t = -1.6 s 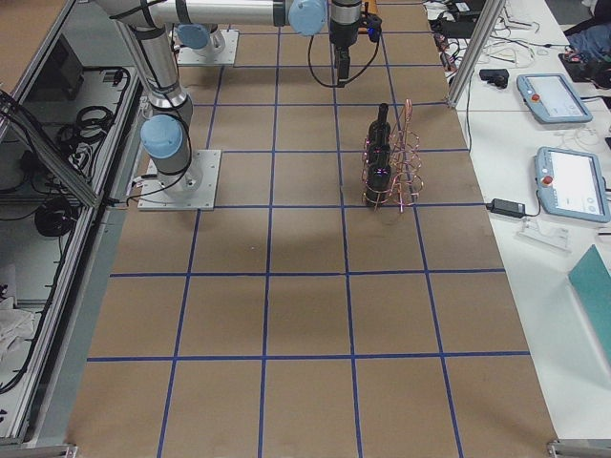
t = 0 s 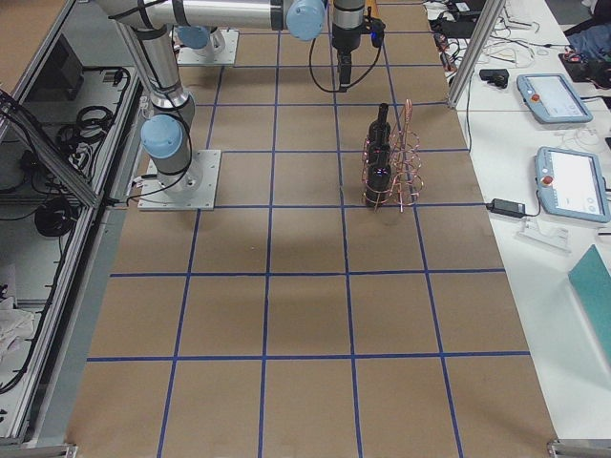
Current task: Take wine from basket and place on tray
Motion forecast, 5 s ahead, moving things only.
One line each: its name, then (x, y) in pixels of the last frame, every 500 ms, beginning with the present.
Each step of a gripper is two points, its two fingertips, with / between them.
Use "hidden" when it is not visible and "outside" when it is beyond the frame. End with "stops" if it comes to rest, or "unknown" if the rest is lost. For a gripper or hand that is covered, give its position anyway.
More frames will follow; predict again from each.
dark wine bottle: (379, 157) (379, 157) (379, 157) (379, 157) (379, 157) (379, 157) (379, 157) (379, 153) (380, 149) (380, 145) (374, 135)
robot's right gripper: (341, 73)/(343, 91) (345, 73)/(347, 91) (355, 83)/(359, 102) (369, 105)/(374, 125) (379, 121)/(383, 140) (382, 127)/(385, 142) (382, 127)/(385, 141) (383, 131)/(385, 139) (382, 131)/(384, 138) (383, 124)/(385, 132) (380, 110)/(382, 118)

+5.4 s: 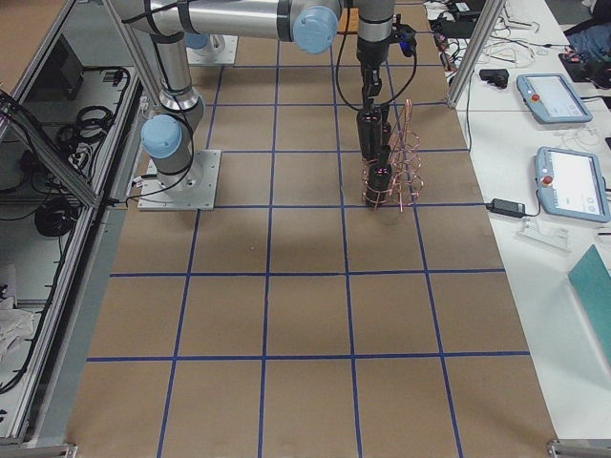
dark wine bottle: (368, 127) (354, 113) (345, 95) (340, 76) (334, 61) (328, 59) (321, 56) stops
robot's right gripper: (367, 94)/(369, 102) (352, 79)/(354, 87) (343, 57)/(344, 65) (341, 40)/(341, 47) (334, 33)/(334, 39) (327, 30)/(326, 36) (321, 30)/(320, 35) (319, 30)/(318, 36) (320, 22)/(318, 34) (329, 5)/(326, 23) (355, 29)/(355, 47)

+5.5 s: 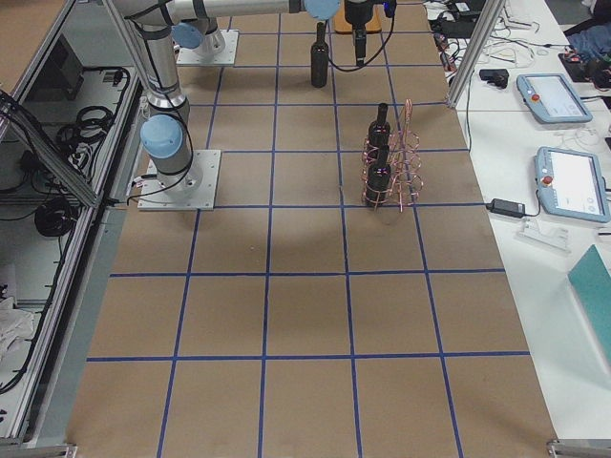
dark wine bottle: (320, 58) (320, 58) (320, 58) (321, 56) (323, 50) (326, 46) hidden hidden hidden hidden hidden
robot's left gripper: (319, 3)/(322, 15) (318, 18)/(319, 30) (319, 26)/(320, 37) (317, 33)/(318, 40) (317, 33)/(317, 37) (325, 15)/(326, 19) outside outside outside outside outside
robot's right gripper: (358, 48)/(360, 66) (351, 57)/(356, 74) (348, 59)/(352, 77) (344, 60)/(348, 77) stops

